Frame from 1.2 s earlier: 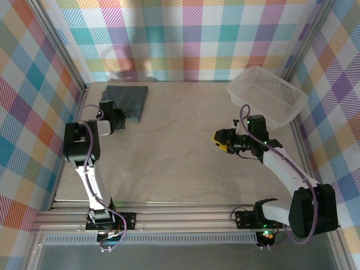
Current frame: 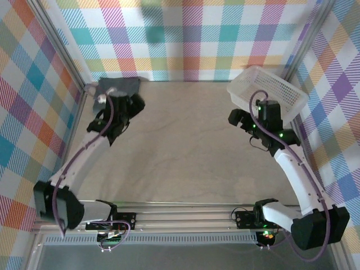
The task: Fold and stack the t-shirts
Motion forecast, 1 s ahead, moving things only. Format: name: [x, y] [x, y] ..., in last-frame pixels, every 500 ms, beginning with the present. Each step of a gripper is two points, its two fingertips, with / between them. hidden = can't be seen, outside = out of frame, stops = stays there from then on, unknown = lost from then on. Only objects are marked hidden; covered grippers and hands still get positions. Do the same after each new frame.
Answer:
robot's left gripper: [120, 113]/[137, 100] [103, 149]/[123, 144] [110, 140]/[128, 136]
robot's right gripper: [233, 116]/[252, 124] [243, 141]/[263, 144] [241, 131]/[260, 133]

